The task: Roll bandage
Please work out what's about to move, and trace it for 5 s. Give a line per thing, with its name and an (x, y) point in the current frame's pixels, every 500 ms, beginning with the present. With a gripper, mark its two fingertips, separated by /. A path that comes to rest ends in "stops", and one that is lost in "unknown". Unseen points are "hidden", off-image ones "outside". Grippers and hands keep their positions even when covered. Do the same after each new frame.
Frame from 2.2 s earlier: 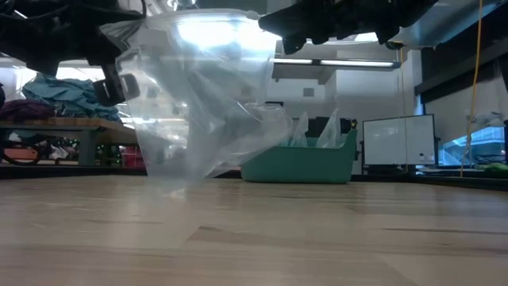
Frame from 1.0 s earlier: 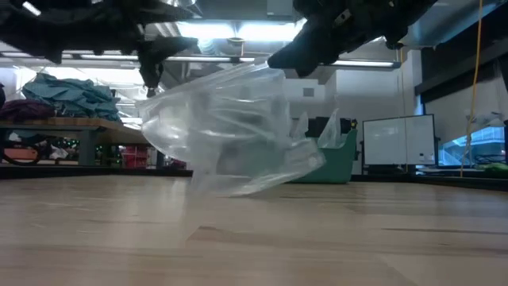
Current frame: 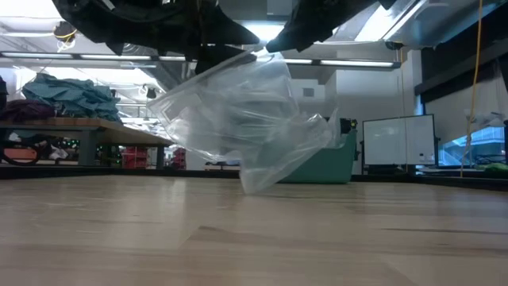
clear plastic zip bag: (242, 121) (233, 114) (230, 112) (229, 112) (229, 113) (228, 114) (226, 111) (232, 109) (250, 102) (266, 99) (261, 103)
robot's left gripper: (256, 57)/(258, 42) (256, 57)/(258, 42) (257, 50)/(258, 42) (257, 49)/(258, 43) (257, 47)/(258, 46) (257, 50)/(257, 49) (252, 45)/(252, 44) (251, 50)/(251, 48) (251, 49)/(251, 48) (249, 46)/(249, 44) (239, 48)/(239, 46)
robot's right gripper: (268, 51)/(268, 51) (262, 46)/(262, 46) (262, 46)/(262, 46) (261, 43)/(261, 43) (262, 45)/(262, 45) (264, 46)/(264, 46) (267, 44)/(267, 44) (282, 51)/(282, 51) (300, 52)/(300, 52) (317, 49)/(317, 49) (327, 58)/(327, 58)

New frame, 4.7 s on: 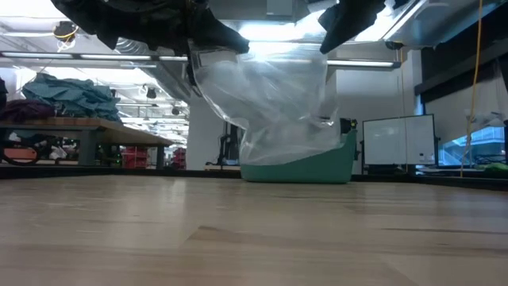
clear plastic zip bag: (270, 100) (256, 105) (244, 102) (245, 102) (254, 83) (254, 87) (256, 88) (262, 94) (268, 96) stops
robot's left gripper: (246, 46)/(246, 45) (229, 48)/(229, 47) (219, 42)/(218, 40) (219, 43)/(219, 41) (227, 27)/(227, 25) (225, 32)/(225, 30) (225, 33)/(225, 31) (219, 43)/(219, 41) (206, 43)/(206, 41) (212, 34)/(209, 16) (224, 17)/outside
robot's right gripper: (324, 55)/(324, 55) (333, 63)/(333, 63) (328, 57)/(328, 57) (318, 35)/(310, 41) (310, 37)/(301, 44) (309, 36)/(302, 42) (306, 42)/(306, 42) (311, 46)/(311, 46) (317, 51)/(317, 51) stops

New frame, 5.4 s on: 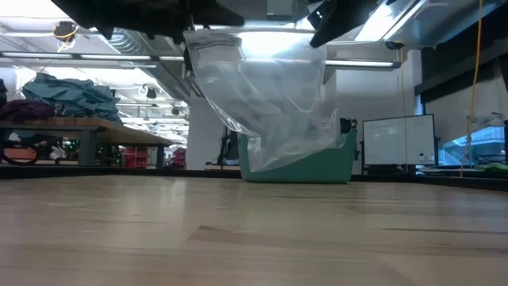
clear plastic zip bag: (265, 92) (260, 89) (255, 85) (260, 84) (268, 83) (261, 79) (244, 72) (243, 70) (243, 70) (241, 68) (238, 65)
robot's left gripper: (242, 39)/(243, 22) (251, 42)/(252, 23) (252, 38)/(252, 19) (252, 38)/(252, 19) (248, 52)/(249, 34) (251, 42)/(252, 23) (253, 28)/(254, 9) (254, 19)/(255, 0) stops
robot's right gripper: (312, 47)/(312, 47) (304, 43)/(304, 43) (303, 44)/(303, 44) (301, 43)/(301, 43) (299, 36)/(299, 36) (292, 21)/(292, 21) stops

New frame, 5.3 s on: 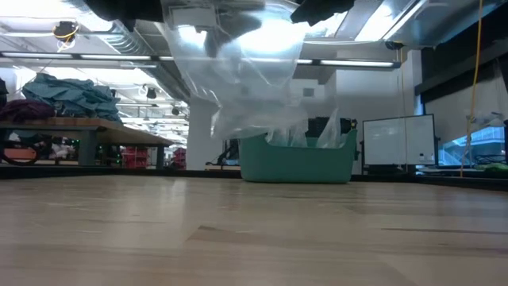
clear plastic zip bag: (237, 64) (237, 63) (237, 62) (236, 62) (237, 65) (245, 74) (258, 78) (270, 82) (274, 86) (274, 88) (232, 99)
robot's left gripper: (262, 25)/(263, 9) (259, 35)/(261, 20) (259, 36)/(260, 21) (263, 15)/outside (263, 14)/outside (261, 23)/(262, 4) (262, 21)/(264, 4) (245, 65)/(249, 50) (236, 74)/(237, 63) (235, 67)/(235, 67) (191, 75)/(191, 75)

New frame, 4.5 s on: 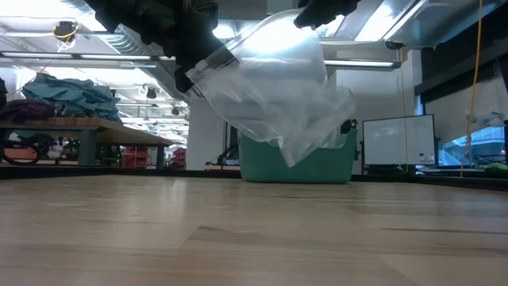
clear plastic zip bag: (274, 88) (232, 99) (205, 105) stops
robot's left gripper: (235, 67)/(235, 67) (191, 75)/(191, 75) (167, 73)/(167, 73) stops
robot's right gripper: (298, 25)/(296, 27) (297, 15)/(288, 23) (362, 6)/(348, 16) (427, 55)/(408, 64) (455, 75)/(436, 84) (459, 96)/(445, 109) outside outside outside outside outside

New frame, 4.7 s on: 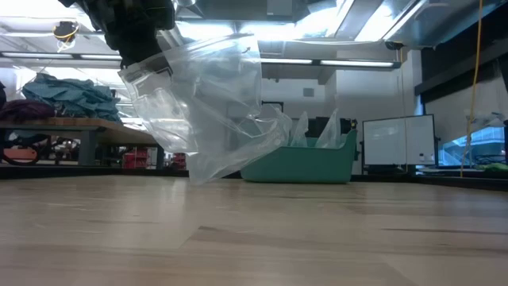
clear plastic zip bag: (206, 108) (206, 108) (206, 108) (206, 108) (193, 109) (199, 108) (227, 91) (241, 80) (218, 85) (197, 85) (184, 75)
pink bandage roll: hidden hidden hidden hidden (357, 107) (284, 39) (245, 9) (224, 12) (233, 39) (235, 58) (224, 57)
robot's left gripper: (169, 76)/(169, 76) (169, 76)/(169, 76) (169, 76)/(169, 76) (169, 76)/(169, 76) (156, 84)/(156, 84) (159, 84)/(159, 84) (205, 81)/(205, 81) (216, 62)/(216, 62) (219, 55)/(219, 55) (220, 34)/(220, 34) (220, 33)/(220, 33)
robot's right gripper: outside outside outside outside outside/(497, 154) (282, 33)/(278, 50) outside (225, 4)/(228, 15) (234, 40)/(237, 51) (239, 57)/(245, 68) (218, 38)/(229, 63)

